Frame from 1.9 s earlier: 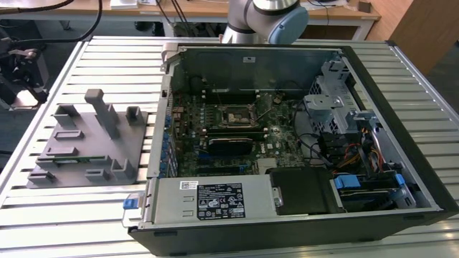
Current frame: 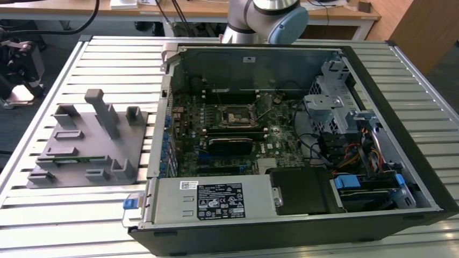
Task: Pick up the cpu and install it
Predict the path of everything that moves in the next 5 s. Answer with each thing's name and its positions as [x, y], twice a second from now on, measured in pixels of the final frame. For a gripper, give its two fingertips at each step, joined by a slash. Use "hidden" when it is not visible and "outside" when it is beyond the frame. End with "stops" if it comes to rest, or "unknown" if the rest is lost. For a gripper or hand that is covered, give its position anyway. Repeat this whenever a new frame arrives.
silver square CPU chip: [19, 95] [18, 93] [16, 92] [15, 90] [13, 88] [12, 86] [10, 83] [9, 81] [8, 80] [7, 78] [6, 77]
gripper: [42, 100]/[16, 101] [42, 99]/[16, 100] [41, 98]/[15, 99] [39, 96]/[13, 97] [37, 93]/[11, 95] [36, 91]/[9, 92] [34, 89]/[7, 90] [33, 87]/[5, 89] [32, 86]/[4, 87] [31, 84]/[3, 85] [29, 83]/[1, 84]

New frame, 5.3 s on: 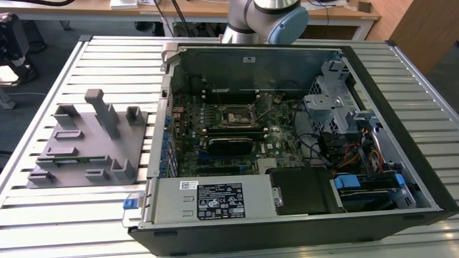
silver square CPU chip: [5, 76] [3, 74] [1, 72] [0, 70] [0, 67] [0, 64] [0, 61] [0, 59] [2, 58] [6, 58] [9, 59]
gripper: [29, 82]/[1, 83] [28, 80]/outside [27, 78]/outside [25, 77]/outside [23, 74]/outside [20, 69]/outside [17, 65]/outside [19, 65]/outside [25, 65]/outside [30, 66]/[0, 67] [34, 66]/[4, 68]

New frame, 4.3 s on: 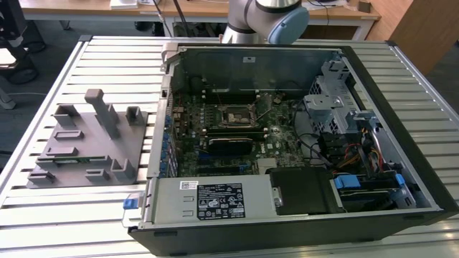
silver square CPU chip: [3, 58] [8, 59] [11, 60] [14, 60] [16, 61] [18, 61] [20, 62] [24, 63] [28, 63] [32, 63] [36, 64]
gripper: [28, 66]/outside [33, 66]/[3, 67] [35, 67]/[6, 68] [38, 67]/[9, 69] [41, 68]/[12, 69] [42, 68]/[13, 70] [44, 69]/[15, 70] [49, 69]/[20, 70] [53, 69]/[24, 71] [57, 70]/[28, 71] [60, 70]/[31, 71]

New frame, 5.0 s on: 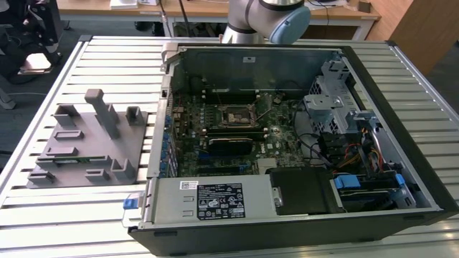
silver square CPU chip: [36, 64] [40, 64] [44, 64] [49, 64] [54, 64] [59, 64] [64, 64] [70, 65] [76, 66] [83, 66] [93, 67]
gripper: [60, 70]/[31, 71] [64, 70]/[36, 71] [68, 70]/[40, 72] [71, 71]/[43, 72] [76, 71]/[48, 72] [82, 71]/[54, 72] [86, 71]/[58, 73] [90, 71]/[62, 73] [97, 72]/[70, 73] [102, 73]/[75, 74] [111, 74]/[84, 76]

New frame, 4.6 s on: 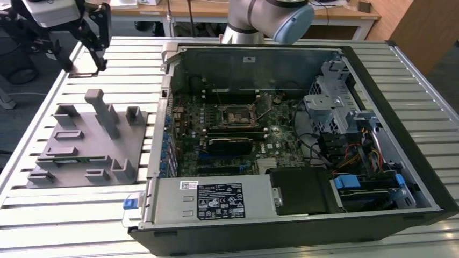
silver square CPU chip: [84, 67] [95, 67] [107, 68] [119, 68] [129, 69] [138, 69] [148, 70] [156, 70] [166, 70] [172, 70] [180, 69]
gripper: [103, 73]/[76, 75] [114, 74]/[87, 76] [127, 75]/[100, 76] [137, 75]/[110, 76] [147, 75]/[121, 77] [156, 76]/[130, 77] [163, 76]/[137, 77] [172, 76]/[146, 77] [180, 76]/[155, 78] [186, 76]/[161, 78] [193, 76]/[167, 78]

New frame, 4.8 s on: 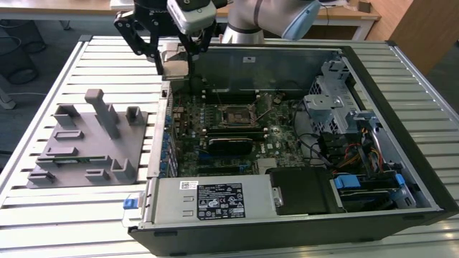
silver square CPU chip: [176, 70] [187, 69] [198, 69] [209, 68] [220, 68] [229, 66] [237, 65] [243, 65] [245, 65] stops
gripper: [189, 76]/[164, 78] [198, 76]/[173, 77] [211, 76]/[186, 78] [224, 76]/[199, 77] [233, 73]/[209, 74] [240, 71]/[217, 73] [247, 71]/[224, 72] [254, 71]/[231, 72] [258, 71]/[235, 72] stops

